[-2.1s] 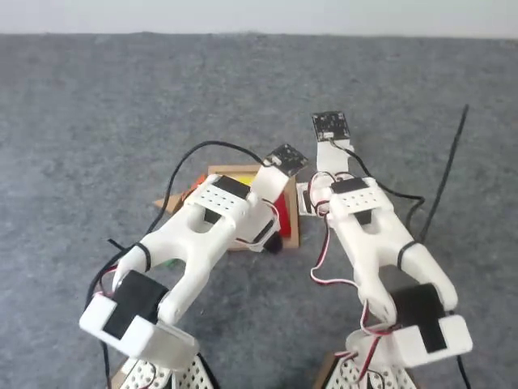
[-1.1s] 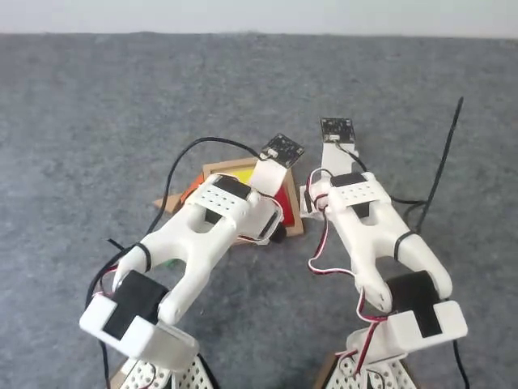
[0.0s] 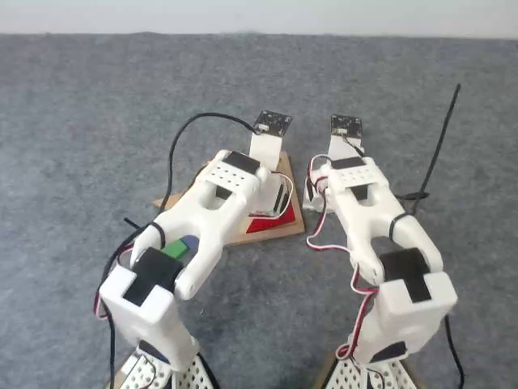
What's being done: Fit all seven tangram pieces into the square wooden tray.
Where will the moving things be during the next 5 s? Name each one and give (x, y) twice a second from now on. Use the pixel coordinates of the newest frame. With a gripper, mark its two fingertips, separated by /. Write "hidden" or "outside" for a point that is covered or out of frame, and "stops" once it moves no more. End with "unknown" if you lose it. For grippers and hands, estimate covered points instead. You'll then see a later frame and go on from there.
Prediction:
square wooden tray: (252, 199) (252, 199) (252, 199) (252, 199) (252, 199) (252, 199) (252, 199) (252, 199) (252, 199) (245, 200) (241, 201)
large red triangle: (273, 211) (273, 211) (273, 211) (273, 211) (273, 211) (273, 211) (273, 211) (273, 211) (273, 211) (265, 213) (260, 214)
left gripper: (257, 203)/(275, 207) (256, 206)/(290, 229) (257, 203)/(299, 216) (253, 202)/(294, 216) (251, 201)/(290, 215) (248, 199)/(283, 215) (247, 196)/(280, 214) (253, 193)/(289, 207) (259, 190)/(299, 201) (252, 192)/(293, 206) (225, 188)/(265, 196)
right gripper: (330, 205)/(339, 205) (328, 204)/(337, 204) (328, 205)/(337, 206) (328, 205)/(337, 206) (328, 205)/(337, 206) (328, 205)/(337, 206) (333, 204)/(342, 205) (360, 197)/(369, 199) (387, 190)/(396, 194) (384, 192)/(393, 196) (379, 193)/(388, 197)

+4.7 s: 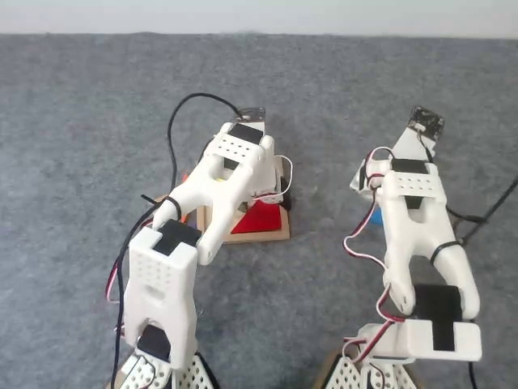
left gripper: (248, 193)/(289, 208) (210, 185)/(248, 187) (217, 187)/(243, 187) (224, 182)/(250, 182) (226, 180)/(257, 180) (227, 188)/(254, 194) (239, 199)/(263, 205) (245, 203)/(271, 207) (241, 202)/(273, 205) (237, 201)/(275, 203) (236, 199)/(271, 202)
right gripper: (380, 194)/(388, 198) (378, 193)/(387, 197) (373, 196)/(382, 200) (369, 199)/(378, 202) (367, 199)/(376, 203) (361, 199)/(370, 202) (352, 199)/(361, 200) (349, 200)/(358, 200) (348, 200)/(357, 200) (348, 200)/(357, 200) (338, 202)/(347, 201)

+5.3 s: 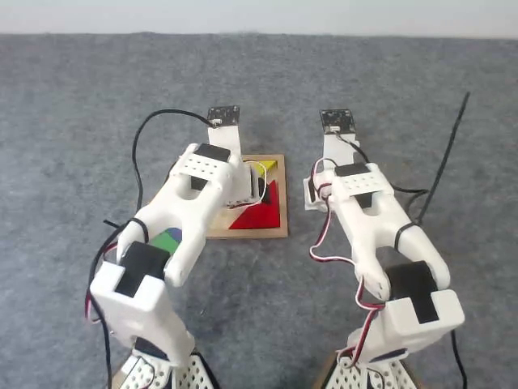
large red triangle: (261, 210) (259, 210) (255, 211) stops
left gripper: (235, 199)/(269, 201) (236, 201)/(272, 204) (236, 203)/(273, 205) (233, 203)/(270, 209) (231, 203)/(269, 219) (231, 203)/(270, 225) (232, 201)/(268, 228) (235, 200)/(266, 230) (241, 198)/(263, 216) (236, 199)/(258, 224) (235, 202)/(260, 235)

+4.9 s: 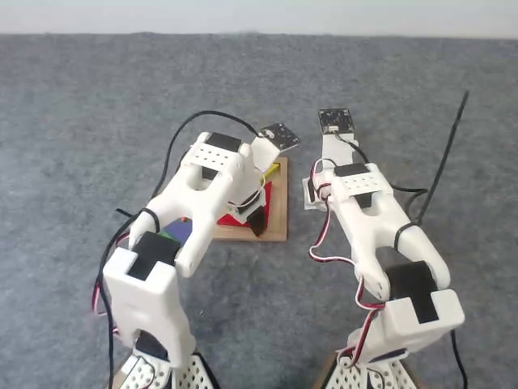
square wooden tray: (243, 199) (243, 199) (243, 199) (243, 199) (243, 199) (244, 199) (244, 201) (239, 203) (232, 202) stops
large red triangle: (251, 211) (253, 212) (254, 210) (256, 209) (256, 212) (253, 214) (247, 214) (239, 215) (222, 214) stops
purple triangle: (184, 234) (184, 234) (184, 234) (184, 234) (184, 234) (182, 234) (179, 232) (174, 231) (159, 230) stops
orange parallelogram: (184, 196) (184, 196) (184, 196) (184, 196) (184, 195) (183, 194) (182, 192) hidden (175, 177) stops
left gripper: (235, 202)/(258, 236) (237, 202)/(266, 234) (239, 201)/(271, 227) (241, 200)/(276, 219) (242, 202)/(275, 225) (241, 203)/(269, 231) (235, 203)/(255, 232) (232, 202)/(253, 225) (229, 197)/(247, 215) (228, 196)/(246, 213) (226, 199)/(243, 220)

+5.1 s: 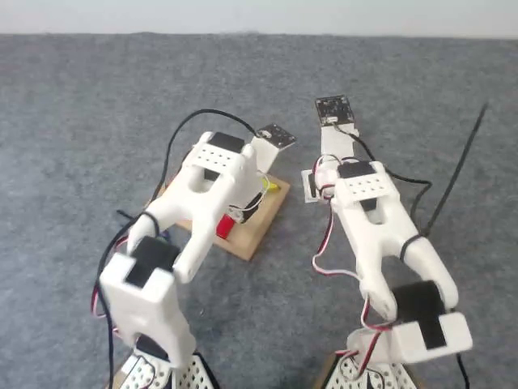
square wooden tray: (231, 202) (231, 202) (231, 202) (231, 202) (231, 202) (230, 202) (222, 202) (221, 202) (214, 203) (209, 205) (199, 207)
large red triangle: (219, 214) (220, 215) (221, 215) (221, 215) (222, 216) (219, 215) (210, 214) (209, 214) (202, 214) (196, 215) (185, 216)
large yellow triangle: (245, 182) (245, 182) (245, 182) (245, 182) (245, 182) (244, 182) (238, 182) (237, 182) (231, 183) (225, 185) (214, 186)
purple triangle: (156, 229) (155, 228) (155, 228) (155, 228) (155, 228) (154, 228) (149, 227) (149, 227) (146, 228) (144, 228) (138, 229)
left gripper: (225, 199)/(242, 222) (203, 193)/(229, 212) (206, 195)/(234, 217) (208, 198)/(239, 222) (210, 200)/(244, 226) (210, 200)/(239, 222) (203, 199)/(228, 220) (203, 199)/(227, 221) (203, 199)/(224, 215) (196, 198)/(215, 212) (167, 196)/(184, 206)
right gripper: (333, 194)/(342, 193) (298, 199)/(307, 197) (293, 203)/(302, 200) (289, 206)/(298, 203) (284, 210)/(293, 206) (278, 206)/(287, 202) (274, 208)/(282, 204) (275, 204)/(284, 200) (271, 193)/(280, 189) (270, 191)/(279, 187) (274, 196)/(283, 192)

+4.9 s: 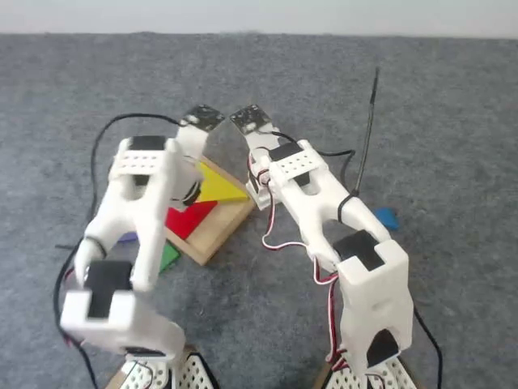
square wooden tray: (199, 207) (199, 207) (199, 207) (199, 207) (204, 206) (230, 201) (255, 195) (276, 190) (276, 190) (276, 190) (279, 195)
large red triangle: (185, 216) (185, 216) (185, 216) (185, 216) (191, 216) (219, 212) (248, 207) (270, 204) (270, 204) (279, 207) (297, 214)
large yellow triangle: (214, 186) (214, 186) (214, 186) (214, 186) (218, 185) (242, 178) (265, 171) (283, 165) (283, 165) (286, 166) (287, 173)
left gripper: (172, 193)/(188, 204) (148, 209)/(169, 215) (130, 225)/(154, 228) (130, 237)/(154, 240) (130, 237)/(154, 240) (130, 237)/(154, 240) (130, 237)/(154, 240) (130, 238)/(154, 240) (129, 238)/(152, 241) (123, 239)/(147, 240) (119, 240)/(142, 240)
right gripper: (274, 194)/(282, 190) (275, 200)/(284, 196) (271, 205)/(279, 201) (245, 208)/(252, 202) (244, 199)/(251, 194) (273, 187)/(278, 181) (301, 175)/(304, 168) (315, 167)/(316, 160) (270, 176)/(271, 168) (261, 187)/(263, 178) (271, 195)/(274, 186)

